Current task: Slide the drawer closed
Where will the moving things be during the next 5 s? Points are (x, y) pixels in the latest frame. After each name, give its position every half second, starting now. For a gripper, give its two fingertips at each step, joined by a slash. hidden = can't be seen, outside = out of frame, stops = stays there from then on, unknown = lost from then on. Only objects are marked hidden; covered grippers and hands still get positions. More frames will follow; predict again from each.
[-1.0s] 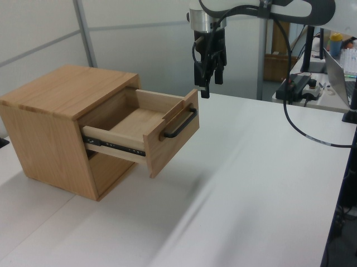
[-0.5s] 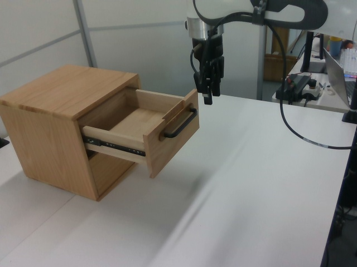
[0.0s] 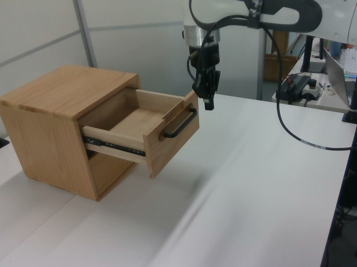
wooden drawer with black handle: (144, 128) (144, 128) (139, 127) (121, 123) (99, 117) (93, 116) stops
gripper: (210, 109)/(209, 110) (210, 129)/(210, 129) (187, 133)/(187, 133) (160, 126)/(160, 126) (128, 121)/(127, 121) (120, 120)/(120, 120) (135, 112)/(135, 112) (178, 104)/(178, 104) (192, 102)/(188, 106) (198, 96)/(186, 107) (199, 94)/(184, 106)

